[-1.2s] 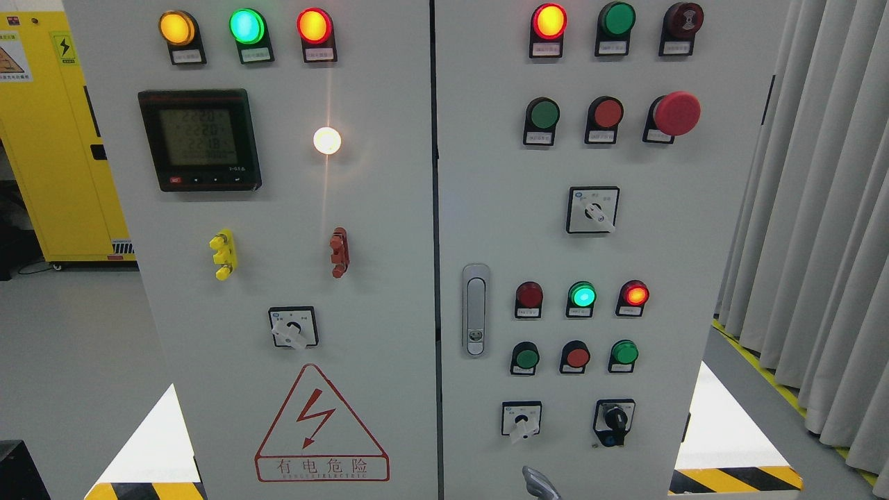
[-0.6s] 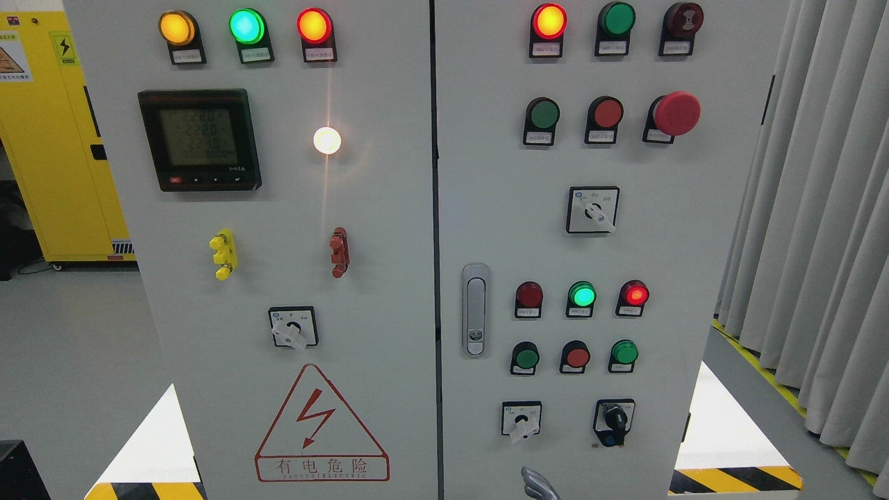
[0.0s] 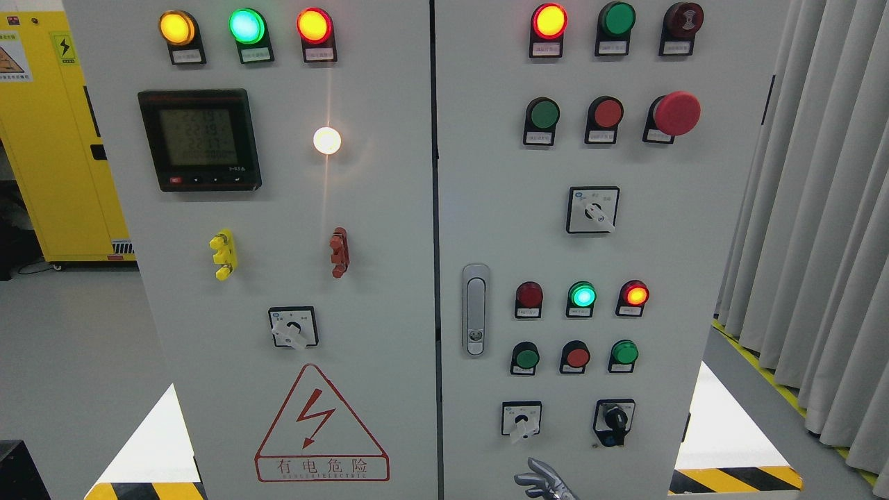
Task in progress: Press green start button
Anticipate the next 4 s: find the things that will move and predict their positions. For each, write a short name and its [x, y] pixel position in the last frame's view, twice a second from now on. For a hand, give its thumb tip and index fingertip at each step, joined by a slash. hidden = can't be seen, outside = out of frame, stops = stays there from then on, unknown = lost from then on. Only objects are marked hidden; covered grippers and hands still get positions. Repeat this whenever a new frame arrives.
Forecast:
gloved robot hand: [525, 499]/[529, 460] [535, 499]/[532, 426] [533, 477]/[528, 404] [531, 453]/[524, 382] [529, 434]/[521, 364] [528, 430]/[520, 362] [531, 427]/[525, 361] [534, 429]/[530, 363] [537, 441]/[536, 370]

